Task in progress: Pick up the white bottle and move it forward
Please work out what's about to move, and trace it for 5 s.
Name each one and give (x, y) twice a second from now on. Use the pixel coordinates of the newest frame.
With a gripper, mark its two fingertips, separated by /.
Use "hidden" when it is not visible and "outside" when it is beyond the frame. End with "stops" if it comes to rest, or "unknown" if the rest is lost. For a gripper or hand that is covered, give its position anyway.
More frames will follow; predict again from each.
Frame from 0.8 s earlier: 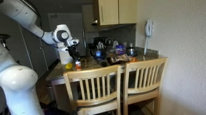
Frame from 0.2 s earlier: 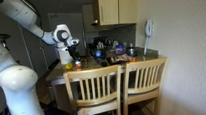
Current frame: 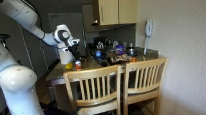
white bottle with orange label: (79, 65) (79, 65) (79, 65) (79, 65) (79, 65) (79, 58) (85, 38) (94, 29) (96, 34) (107, 35) (111, 35)
gripper: (82, 60)/(78, 59) (81, 61)/(78, 60) (81, 62)/(77, 60) (81, 63)/(77, 62) (80, 63)/(78, 63) (81, 57)/(79, 57) (82, 32)/(80, 32) (96, 26)/(95, 26) (91, 34)/(90, 34) (111, 32)/(108, 32) (113, 33)/(110, 33)

